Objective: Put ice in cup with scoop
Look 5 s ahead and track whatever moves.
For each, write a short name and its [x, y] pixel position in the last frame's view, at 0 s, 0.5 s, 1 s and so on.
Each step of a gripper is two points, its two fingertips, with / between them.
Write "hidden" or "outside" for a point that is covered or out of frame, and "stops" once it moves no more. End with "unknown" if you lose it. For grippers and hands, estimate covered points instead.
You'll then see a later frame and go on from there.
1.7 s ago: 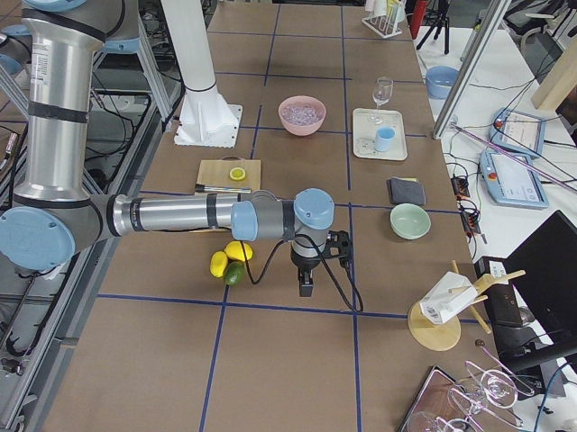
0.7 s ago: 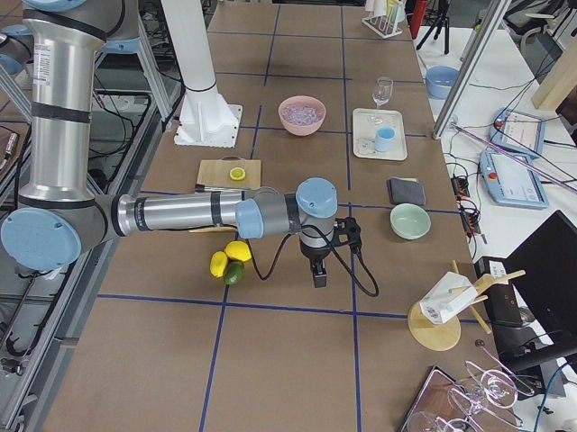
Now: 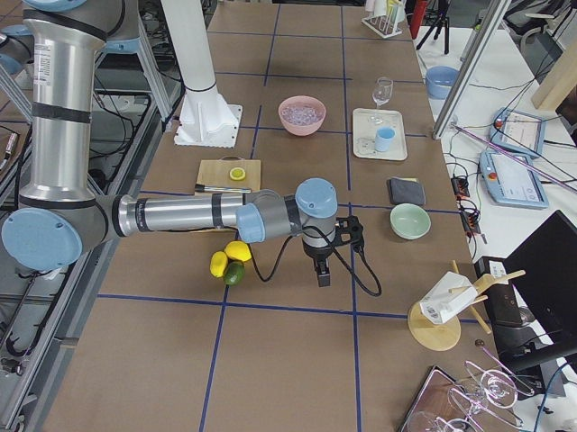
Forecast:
robot's left gripper: outside outside [360, 7]/[346, 14] [348, 41]/[331, 45] [326, 78]/[308, 78] [318, 100]/[299, 99] [312, 107]/[293, 105] stops
robot's right gripper: [317, 252]/[323, 281] [330, 242]/[336, 270] [334, 230]/[339, 257] [332, 220]/[339, 246] [331, 212]/[338, 237] [330, 210]/[337, 235] [326, 202]/[332, 226] [312, 185]/[313, 208] [292, 180]/[288, 199] [282, 184]/[278, 200] [281, 193]/[278, 206]

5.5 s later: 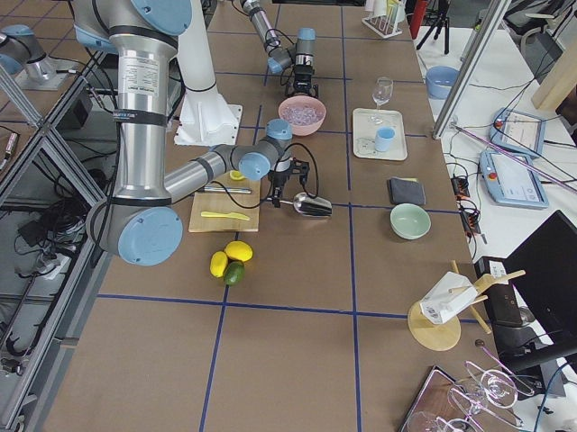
metal scoop: [304, 204] [305, 203] [304, 188] [304, 172] [304, 155] [295, 127] [292, 122] [289, 118] [288, 115] stops
robot's right gripper: [279, 197]/[278, 206] [279, 199]/[278, 203] [286, 192]/[287, 196] [288, 185]/[291, 189] [287, 170]/[291, 172] [279, 135]/[283, 137] [274, 123]/[278, 124] [271, 117]/[276, 118] [273, 116]/[278, 117] stops

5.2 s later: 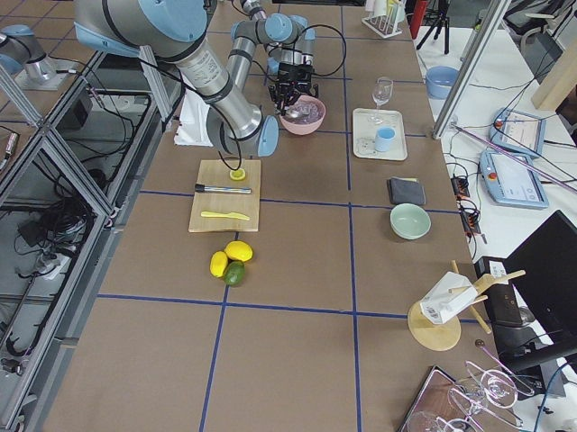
metal scoop: [293, 113] [296, 113] [298, 113] [299, 113] [303, 113] [314, 111] [325, 109] [337, 110] [353, 118] [370, 126] [376, 131]
robot's right gripper: [278, 115]/[282, 116] [281, 116]/[285, 117] [282, 119]/[286, 120] [284, 125]/[288, 126] [285, 128]/[289, 129] [288, 127]/[292, 128] [299, 122]/[303, 123] [321, 126]/[325, 127] [339, 133]/[344, 135] [352, 138]/[357, 140] [359, 144]/[364, 146]

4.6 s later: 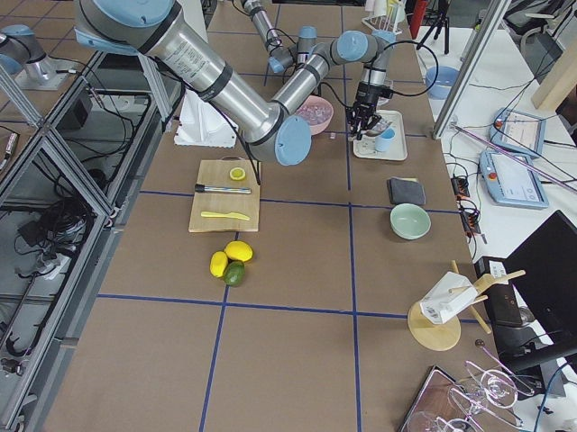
metal scoop: [374, 128] [376, 132] [378, 134] [379, 131] [378, 131] [376, 131] [375, 131] [375, 130] [379, 125] stops
robot's right gripper: [355, 139]/[360, 141] [360, 145]/[365, 147] [358, 141]/[363, 143] [361, 135]/[366, 137] [362, 136]/[367, 138] [362, 133]/[367, 135] [362, 133]/[367, 135] [362, 132]/[367, 134] [362, 131]/[367, 133] [363, 126]/[368, 128] [361, 114]/[364, 117]

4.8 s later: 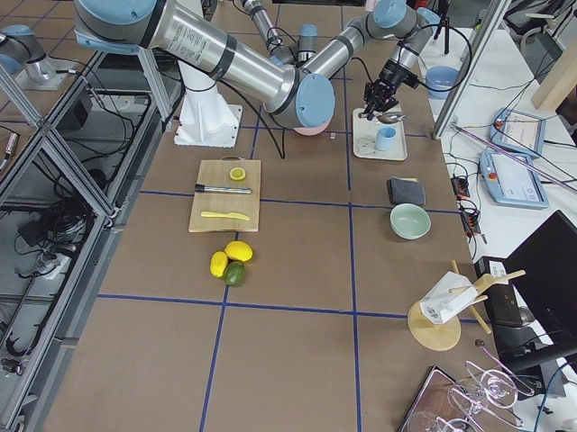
metal scoop: [386, 117] [371, 128] [350, 148] [324, 175] [304, 197] [302, 202] [300, 207] stops
robot's left gripper: [315, 105]/[296, 105] [315, 105]/[296, 105] [315, 105]/[296, 105] [314, 105]/[296, 105] [313, 105]/[295, 105] [313, 106]/[295, 105] [313, 106]/[295, 105] [314, 105]/[295, 105] [316, 102]/[298, 102] [324, 93]/[306, 92] [342, 73]/[324, 76]
robot's right gripper: [363, 118]/[367, 121] [350, 120]/[351, 124] [311, 151]/[312, 155] [288, 184]/[288, 188] [272, 197]/[271, 200] [271, 205]/[270, 208] [272, 203]/[272, 211] [293, 192]/[292, 207] [325, 195]/[329, 213] [337, 212]/[344, 234] [321, 239]/[327, 265]

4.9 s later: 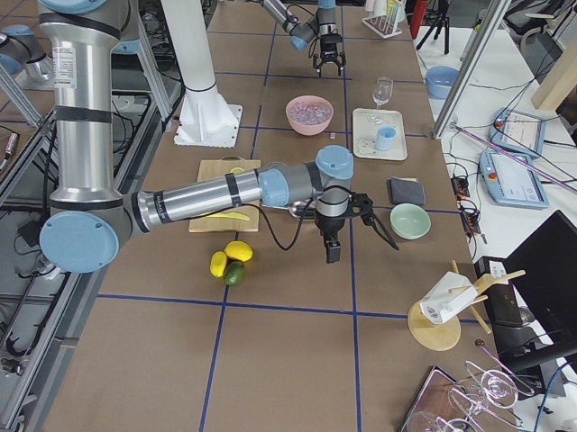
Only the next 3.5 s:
robot's left gripper: [339, 77]/[321, 78] [354, 56]/[339, 61] [365, 19]/[353, 26] outside outside stops
robot's right gripper: [324, 235]/[330, 261] [303, 257]/[305, 286] [298, 262]/[298, 291] [299, 265]/[297, 295] stops

